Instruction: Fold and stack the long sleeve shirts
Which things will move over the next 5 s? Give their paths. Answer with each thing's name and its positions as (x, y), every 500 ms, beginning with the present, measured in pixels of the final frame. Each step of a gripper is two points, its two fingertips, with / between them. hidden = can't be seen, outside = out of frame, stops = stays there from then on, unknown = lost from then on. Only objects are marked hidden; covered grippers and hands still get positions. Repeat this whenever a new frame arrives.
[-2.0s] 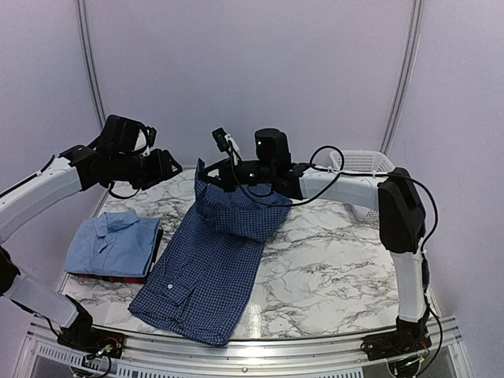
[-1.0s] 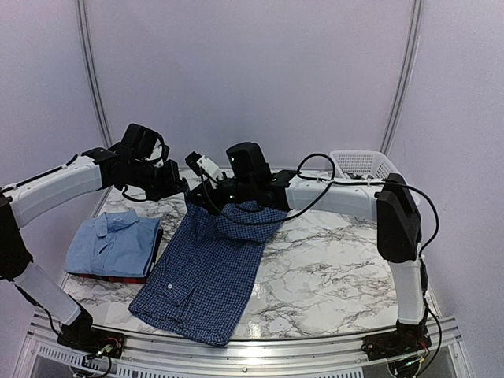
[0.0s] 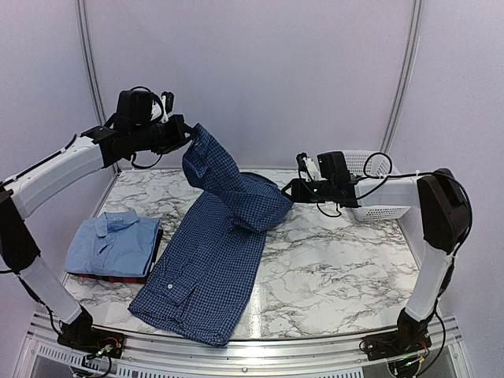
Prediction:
robot's left gripper: (195, 134)/(195, 134) (196, 115)/(196, 115) (185, 121)/(185, 121) (177, 121)/(177, 121) (174, 123)/(174, 123) (163, 138)/(163, 138) (161, 140)/(161, 140) (162, 141)/(162, 141) (166, 141)/(166, 141) (179, 139)/(179, 139) (188, 134)/(188, 134)
robot's right gripper: (283, 191)/(292, 192) (291, 190)/(300, 192) (290, 193)/(299, 194) (285, 199)/(294, 200) (280, 191)/(289, 192) (285, 196)/(295, 199) (282, 195)/(288, 197) (281, 198)/(287, 201) (283, 188)/(283, 188) (293, 188)/(296, 189) (292, 185)/(299, 187)

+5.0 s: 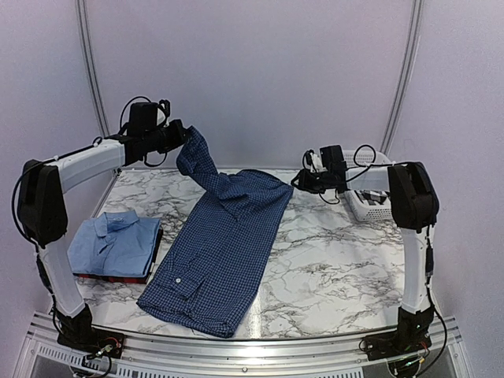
robot's left gripper: (189, 133)/(189, 133) (194, 118)/(194, 118) (194, 116)/(194, 116) (182, 159)/(182, 159) (187, 181)/(187, 181) (197, 179)/(197, 179) (203, 174)/(203, 174) (207, 176)/(207, 176) (207, 186)/(208, 186) (201, 197)/(202, 196) (191, 216)/(196, 211)
robot's right gripper: (291, 184)/(298, 186) (271, 190)/(274, 191) (265, 197)/(267, 198) (262, 202)/(264, 203) (228, 196)/(236, 194) (210, 205)/(223, 199) (215, 206)/(224, 201) (221, 201)/(221, 201) (211, 188)/(211, 188) (204, 198)/(204, 198) (197, 214)/(199, 213)

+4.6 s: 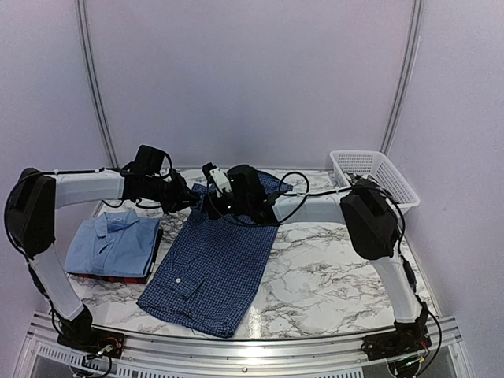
robot's left gripper: (197, 202)/(199, 199) (190, 218)/(196, 212) (191, 216)/(199, 207) (196, 214)/(201, 207) (198, 213)/(200, 210) (200, 197)/(200, 197) (198, 127)/(198, 127) (202, 124)/(202, 124) (165, 205)/(170, 193) (145, 208)/(168, 206) (155, 219)/(173, 223)
robot's right gripper: (200, 202)/(201, 202) (196, 216)/(198, 215) (196, 212)/(198, 212) (197, 213)/(203, 213) (200, 217)/(209, 216) (199, 208)/(210, 205) (249, 189)/(258, 189) (252, 201)/(258, 202) (251, 207)/(258, 208) stops

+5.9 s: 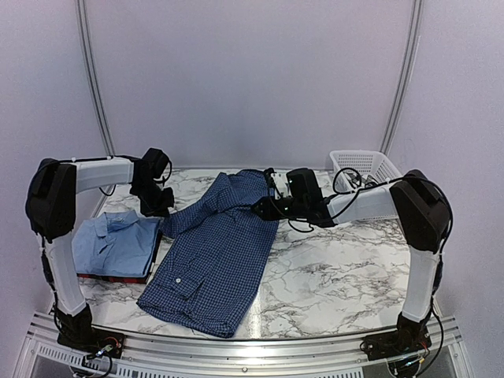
robot's left gripper: (167, 215)/(167, 215) (158, 153)/(158, 153) (170, 179)/(170, 179) (174, 201)/(174, 201) (182, 203)/(182, 203) (185, 208)/(186, 201) (168, 179)/(179, 165) (175, 248)/(193, 245) (175, 261)/(196, 259) (182, 261)/(194, 260) (183, 261)/(193, 261)
robot's right gripper: (251, 209)/(258, 208) (251, 206)/(258, 206) (248, 209)/(254, 209) (221, 209)/(235, 199) (194, 236)/(209, 211) (190, 209)/(191, 208) (204, 204)/(204, 204) (227, 212)/(230, 209) (232, 218)/(235, 214) stops

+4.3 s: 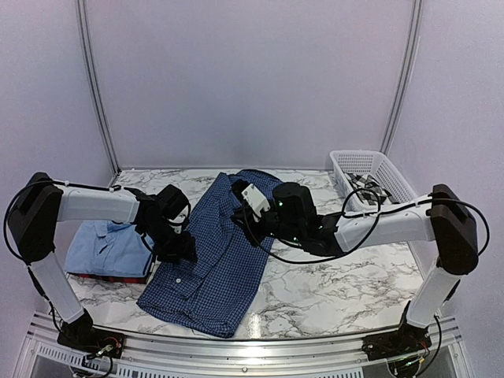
robot's left gripper: (179, 262)/(196, 260) (186, 261)/(192, 261) (175, 258)/(191, 257) (179, 260)/(193, 259) (188, 258)/(190, 258) (194, 234)/(194, 234) (183, 164)/(183, 164) (184, 166)/(184, 166) (190, 148)/(190, 148) (200, 147)/(200, 147) (209, 145)/(209, 145)
robot's right gripper: (232, 217)/(236, 214) (233, 217)/(236, 214) (233, 217)/(236, 214) (233, 217)/(236, 214) (232, 218)/(236, 214) (243, 196)/(248, 194) (251, 209)/(253, 208) (248, 213)/(250, 213) (252, 213)/(253, 213) (256, 175)/(262, 174) (233, 200)/(242, 199)

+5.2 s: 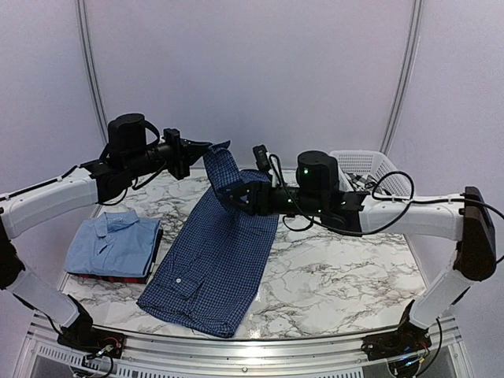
robot's left gripper: (211, 145)/(211, 145) (212, 149)/(212, 149) (212, 152)/(212, 152) (210, 157)/(210, 157) (204, 178)/(204, 178) (201, 194)/(201, 194) (198, 225)/(200, 216) (200, 227)/(203, 221) (194, 213)/(199, 208) (183, 191)/(203, 195) (182, 188)/(208, 202)
robot's right gripper: (223, 197)/(233, 198) (218, 177)/(232, 179) (226, 182)/(239, 181) (229, 166)/(233, 165) (225, 167)/(225, 167) (226, 187)/(226, 187) (233, 207)/(233, 207) (221, 151)/(221, 151) (209, 169)/(209, 169) (203, 175)/(204, 174) (198, 177)/(199, 175)

